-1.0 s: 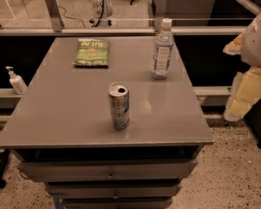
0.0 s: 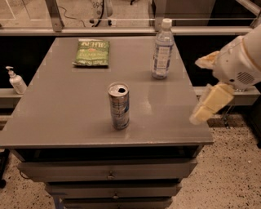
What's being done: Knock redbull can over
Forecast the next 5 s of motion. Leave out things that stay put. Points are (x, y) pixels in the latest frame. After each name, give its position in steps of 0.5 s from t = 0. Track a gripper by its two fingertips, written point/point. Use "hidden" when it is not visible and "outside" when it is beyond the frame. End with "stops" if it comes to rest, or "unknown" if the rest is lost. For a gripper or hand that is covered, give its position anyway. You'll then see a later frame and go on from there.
silver and blue Red Bull can: (119, 106) (119, 106) (119, 106) (120, 104) (122, 99) (125, 94) (129, 87) (127, 75) (121, 73) (113, 83) (111, 92)
robot gripper with yellow fingers: (193, 121)/(196, 62) (171, 125)/(174, 69) (148, 128)/(152, 76) (131, 127)/(135, 83) (124, 116)/(129, 88) (121, 107)/(127, 90) (125, 99)/(130, 82) (127, 88)/(129, 71) (125, 86)/(124, 67) (120, 93)/(114, 76) (120, 99)/(112, 83)

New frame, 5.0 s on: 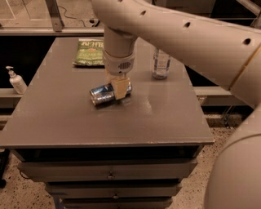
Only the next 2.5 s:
robot gripper with yellow fingers: (120, 99)/(112, 83) (120, 99)/(111, 83) (123, 101)/(111, 79) (127, 104)/(109, 73) (131, 107)/(108, 67) (142, 111)/(126, 59)

